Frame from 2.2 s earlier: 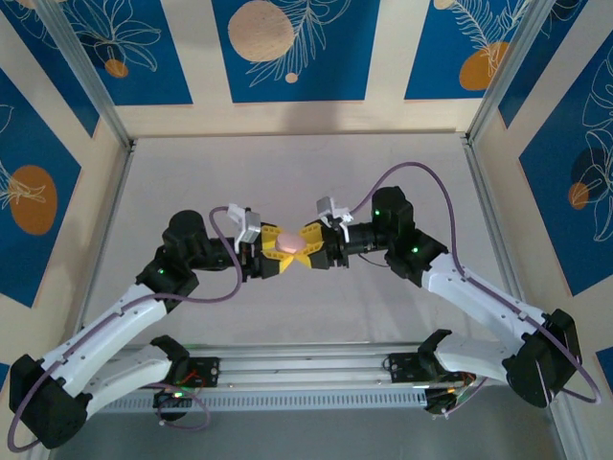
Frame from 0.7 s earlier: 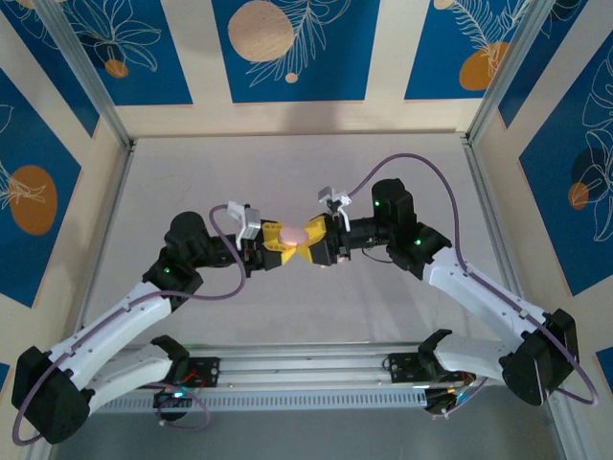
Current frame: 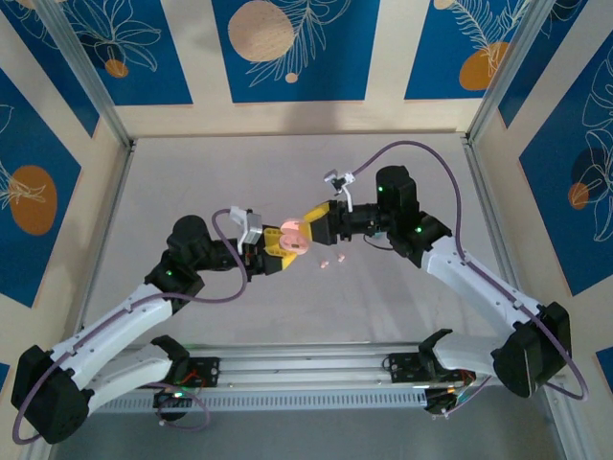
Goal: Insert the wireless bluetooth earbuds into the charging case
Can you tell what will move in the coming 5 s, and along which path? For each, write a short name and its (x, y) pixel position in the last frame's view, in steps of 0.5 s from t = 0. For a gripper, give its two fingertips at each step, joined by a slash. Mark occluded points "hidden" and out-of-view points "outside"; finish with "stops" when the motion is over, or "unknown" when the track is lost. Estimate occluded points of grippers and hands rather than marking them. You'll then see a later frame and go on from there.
pink charging case: (294, 238) (291, 235) (289, 236) (287, 233) stops
robot's left gripper: (294, 242)/(295, 253) (291, 237)/(293, 248) (288, 235)/(291, 246) (286, 231)/(289, 242) (284, 229)/(288, 241) (283, 225)/(289, 241) (284, 226)/(288, 238) (285, 228)/(289, 239) (286, 229)/(289, 241) (286, 230)/(290, 241) (288, 234)/(291, 246)
robot's right gripper: (300, 227)/(304, 218) (302, 223)/(308, 214) (314, 220)/(322, 209) (291, 225)/(298, 229) (287, 227)/(290, 231) (286, 226)/(287, 229) (285, 224)/(286, 228) (290, 218)/(297, 222) (291, 244)/(301, 227) (293, 241)/(303, 226) (296, 222)/(307, 210)

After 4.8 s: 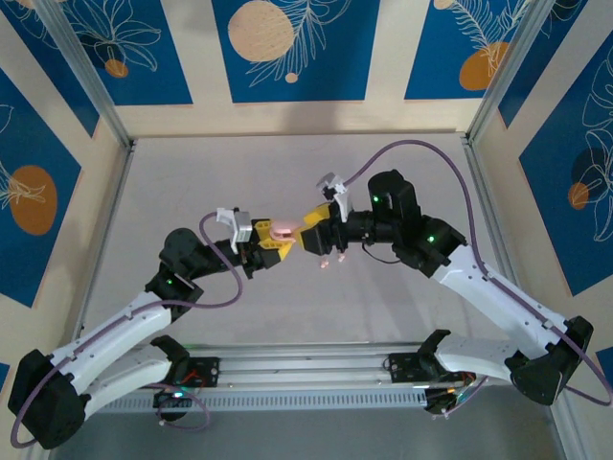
robot's right gripper: (295, 233)/(305, 219) (294, 220)/(307, 210) (343, 195)/(352, 194) (337, 248)/(349, 251) (335, 245)/(346, 245) (335, 251)/(345, 252) (332, 254)/(339, 255) (330, 252)/(338, 253) (338, 256)/(347, 258) (331, 258)/(338, 259) (323, 256)/(332, 258)

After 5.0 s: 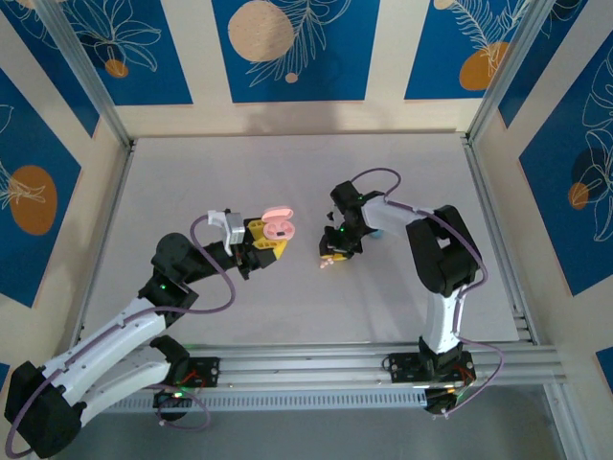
pink earbud: (329, 262) (332, 262) (335, 263) (335, 264) (333, 260) (326, 244) (316, 234) (306, 230) (299, 230) (293, 231) (289, 231)
robot's right gripper: (324, 256)/(332, 258) (328, 256)/(335, 256) (331, 260)/(339, 259) (330, 261)/(338, 260) (331, 260)/(336, 259) (324, 235)/(328, 237) (316, 222)/(319, 224) (297, 225)/(300, 225) (292, 225)/(295, 225) (290, 226)/(294, 225) (287, 229)/(292, 227)

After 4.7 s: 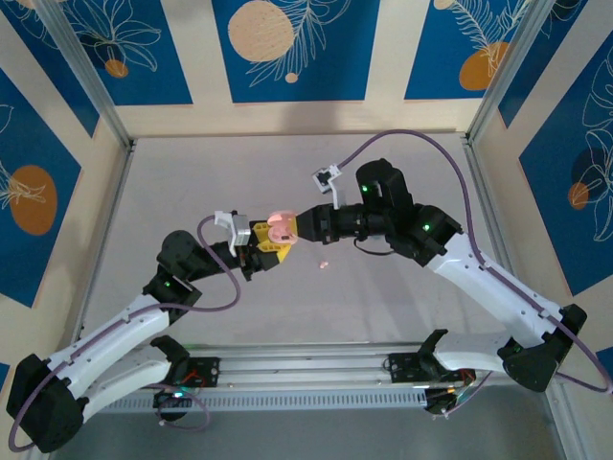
pink charging case: (283, 227) (283, 227) (283, 226) (282, 226) (284, 226) (282, 226) (279, 225) (276, 223) stops
pink earbud: (290, 231) (288, 231) (286, 232) (286, 231) (287, 232) (287, 230) (286, 227) (282, 226) stops
robot's left gripper: (285, 231)/(289, 243) (286, 232)/(289, 243) (286, 231)/(289, 243) (285, 230)/(289, 242) (286, 230)/(289, 242) (284, 230)/(288, 241) (282, 229)/(286, 241) (277, 226)/(282, 238) stops
robot's right gripper: (289, 227)/(294, 225) (288, 229)/(292, 227) (286, 228)/(291, 226) (286, 227)/(291, 224) (288, 227)/(296, 223) (296, 228)/(306, 223) (338, 214)/(352, 215) (331, 240)/(345, 246) (314, 254)/(328, 257) (312, 254)/(326, 255) (317, 266)/(330, 266)

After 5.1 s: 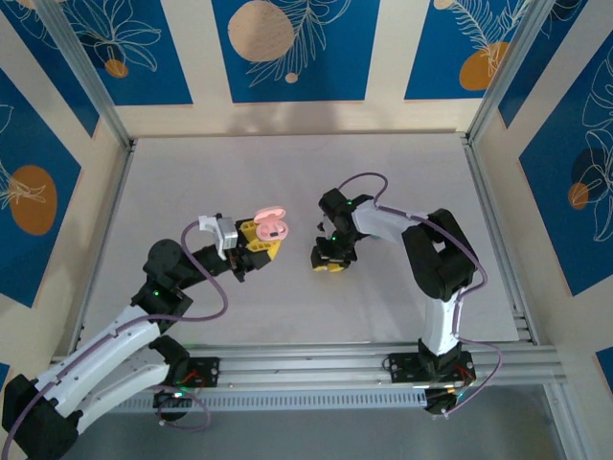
pink earbud: (324, 266) (323, 266) (320, 267) (318, 268) (315, 270) (312, 274) (311, 275) (310, 276) (308, 276) (306, 266) (314, 250)
robot's right gripper: (317, 269)/(329, 269) (320, 257)/(332, 258) (313, 259)/(325, 260) (313, 264)/(323, 264) (310, 267)/(319, 268) (301, 273)/(311, 274) (308, 267)/(318, 267) (306, 272)/(315, 273) (306, 272)/(312, 273) (304, 265)/(309, 266) (313, 244)/(318, 245)

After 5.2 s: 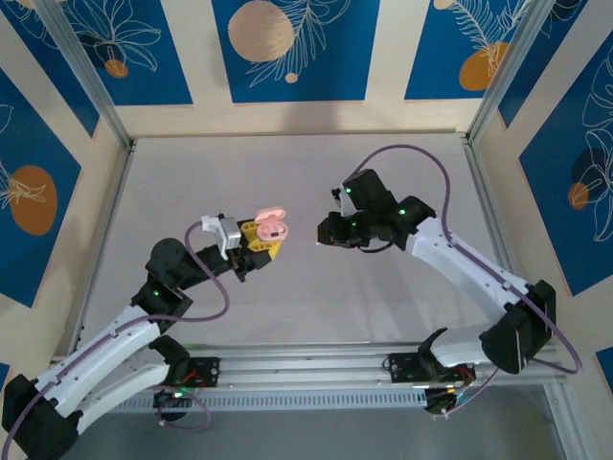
pink charging case: (272, 224) (274, 227) (275, 229) (277, 231) stops
pink earbud: (319, 242) hidden hidden hidden hidden hidden hidden hidden hidden hidden (273, 236)
robot's right gripper: (320, 237)/(325, 238) (317, 223)/(322, 223) (291, 227)/(296, 226) (280, 229)/(286, 228) (273, 231)/(279, 230) (272, 233)/(278, 232) (270, 234)/(277, 232) (270, 234)/(277, 232) (268, 236)/(277, 233) (275, 236)/(287, 232) (299, 216)/(311, 212)

